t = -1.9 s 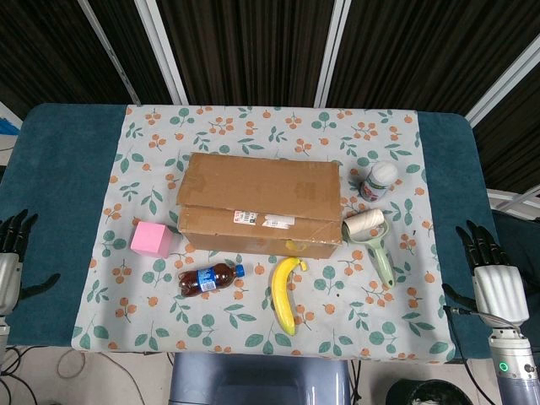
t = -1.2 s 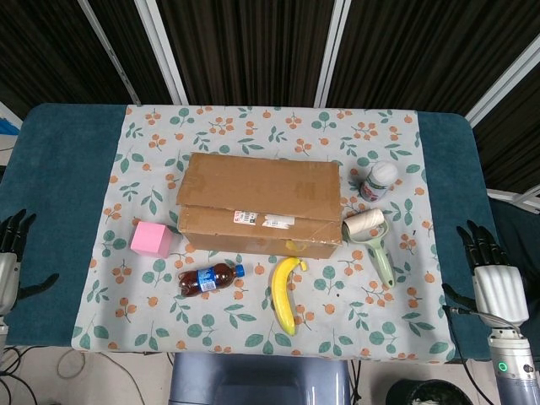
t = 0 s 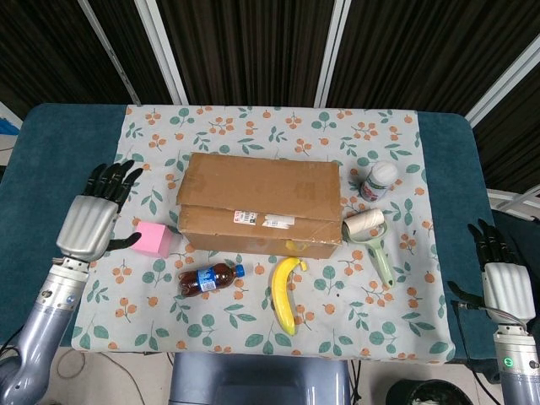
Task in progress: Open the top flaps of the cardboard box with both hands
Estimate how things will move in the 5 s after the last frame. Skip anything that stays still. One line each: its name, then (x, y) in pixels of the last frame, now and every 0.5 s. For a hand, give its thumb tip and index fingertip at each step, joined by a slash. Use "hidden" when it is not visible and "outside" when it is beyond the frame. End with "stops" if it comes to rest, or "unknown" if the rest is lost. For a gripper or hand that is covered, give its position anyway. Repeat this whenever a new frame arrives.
brown cardboard box: (260, 206) (260, 206) (260, 205) (261, 204) (261, 197) (263, 177) (262, 194) (261, 205) stops
left robot hand: (140, 235)/(142, 170) (192, 220)/(207, 158) (206, 207)/(225, 146) (219, 187)/(241, 129) (230, 156)/(253, 104) (237, 124)/(259, 73) (243, 121)/(264, 71) (242, 140)/(261, 110) (238, 164)/(254, 150) (235, 173)/(249, 164) (235, 175)/(246, 169)

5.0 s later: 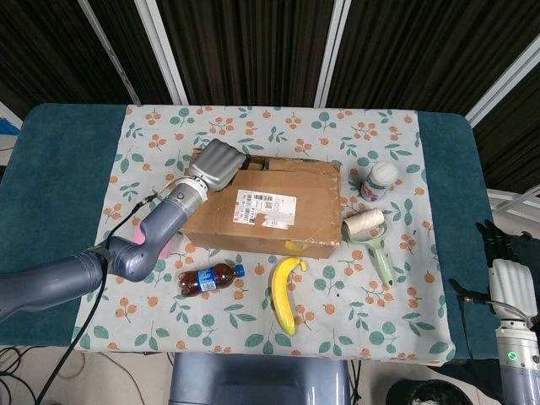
brown cardboard box: (261, 205) (261, 205) (261, 205) (261, 205) (262, 206) (259, 224) stops
left robot hand: (235, 175)/(246, 169) (235, 177)/(250, 166) (234, 183)/(252, 169) (238, 200)/(261, 182) (236, 238)/(257, 235) (226, 227)/(242, 223) (132, 228)/(131, 181) (79, 237)/(62, 175) (65, 241)/(41, 179) (59, 237)/(33, 175) (58, 235)/(29, 172)
right robot hand: (449, 280)/(476, 223) (447, 278)/(473, 224) (446, 278)/(471, 224) (445, 279)/(470, 224) (445, 279)/(469, 224) (446, 279)/(471, 224) (448, 276)/(471, 220) (433, 254)/(446, 194) (388, 214)/(377, 173) (317, 191)/(295, 172) (277, 197)/(257, 185)

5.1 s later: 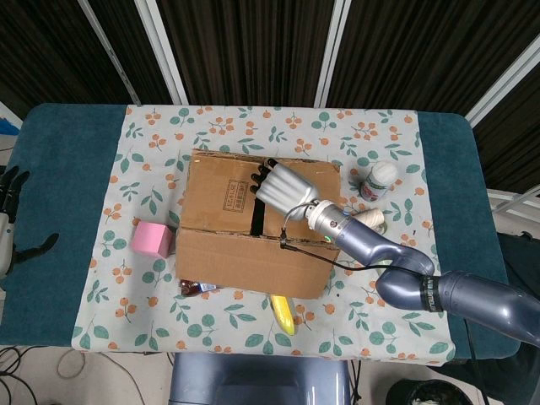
brown cardboard box: (259, 224) (259, 224) (259, 224) (262, 224) (262, 223) (262, 222) (262, 221) (260, 222) (261, 223) (265, 224) (271, 224)
left robot hand: (57, 235)/(29, 172) (57, 234)/(27, 171) (56, 234)/(27, 171) (58, 235)/(30, 171) (61, 235)/(33, 172) (62, 236)/(35, 172) (64, 238)/(38, 173) (65, 238)/(39, 173) (66, 238)/(39, 174) (69, 239)/(42, 174) (71, 240)/(45, 175)
right robot hand: (271, 199)/(251, 188) (268, 206)/(249, 197) (271, 206)/(253, 198) (275, 204)/(262, 192) (284, 195)/(271, 176) (297, 191)/(285, 170) (307, 187)/(294, 164) (317, 187)/(302, 169) (327, 187)/(311, 172) (342, 187)/(325, 170) (365, 186)/(347, 166)

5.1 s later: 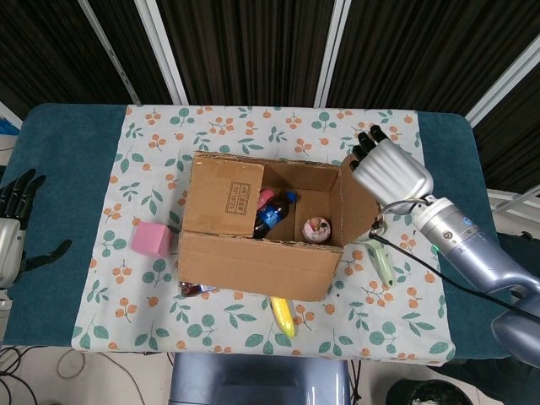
left robot hand: (71, 240)/(46, 175) (70, 241)/(46, 176) (95, 239)/(87, 177) (145, 220)/(159, 170) (214, 197)/(244, 177) (252, 208)/(276, 197) (260, 231)/(288, 212) (254, 230)/(277, 211) (249, 212)/(271, 201) (224, 191)/(234, 191) (160, 199)/(174, 196)
right robot hand: (370, 186)/(352, 165) (408, 197)/(389, 175) (447, 212)/(438, 178) (479, 237)/(494, 191) (493, 239)/(502, 197) (496, 239)/(507, 198) (494, 240)/(504, 198) (495, 240)/(502, 199) (495, 240)/(502, 200) stops

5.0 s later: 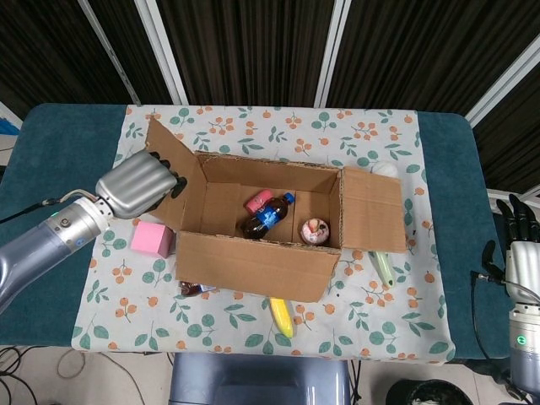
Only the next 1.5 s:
left robot hand: (160, 199)/(174, 196) (116, 209)/(131, 192) (76, 230)/(77, 184) (46, 260)/(28, 194)
right robot hand: (492, 241)/(498, 201) (485, 244)/(490, 203) (470, 257)/(480, 209) (456, 274)/(471, 215)

